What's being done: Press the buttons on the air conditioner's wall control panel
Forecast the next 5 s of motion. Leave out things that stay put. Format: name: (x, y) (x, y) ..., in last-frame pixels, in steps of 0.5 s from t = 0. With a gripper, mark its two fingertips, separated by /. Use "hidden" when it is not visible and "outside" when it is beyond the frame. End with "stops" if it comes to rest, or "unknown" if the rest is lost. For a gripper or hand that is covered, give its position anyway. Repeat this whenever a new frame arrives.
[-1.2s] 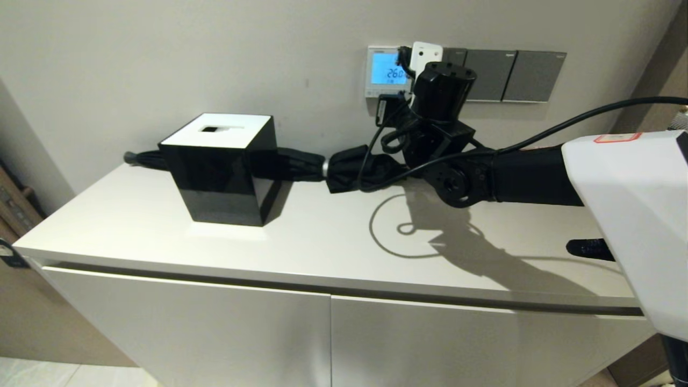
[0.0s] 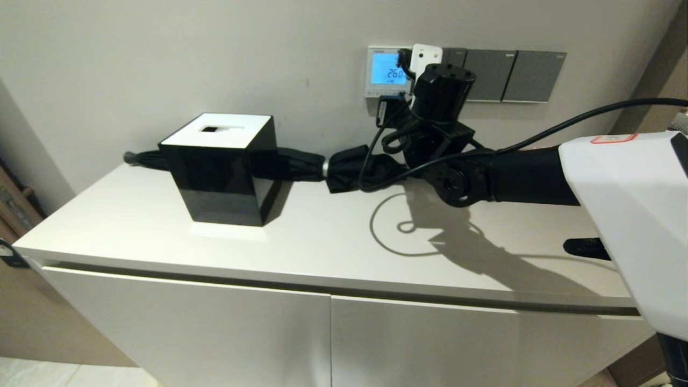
robot's right gripper: (401, 91)/(403, 91) (402, 92)/(403, 92) (401, 91)/(403, 92) (399, 88)/(401, 88) (426, 92)/(428, 92) (578, 142)/(581, 141) (671, 282)/(674, 282) (666, 345)/(669, 346) (671, 339)/(674, 340) (673, 339)/(676, 340) outside

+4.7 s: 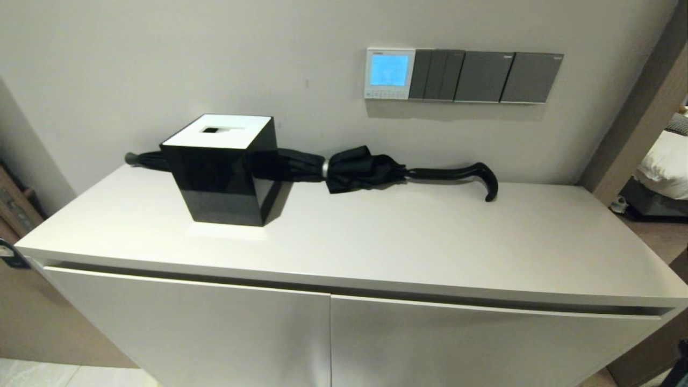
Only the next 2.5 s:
robot's right gripper: (684, 338)/(687, 339) outside outside outside stops

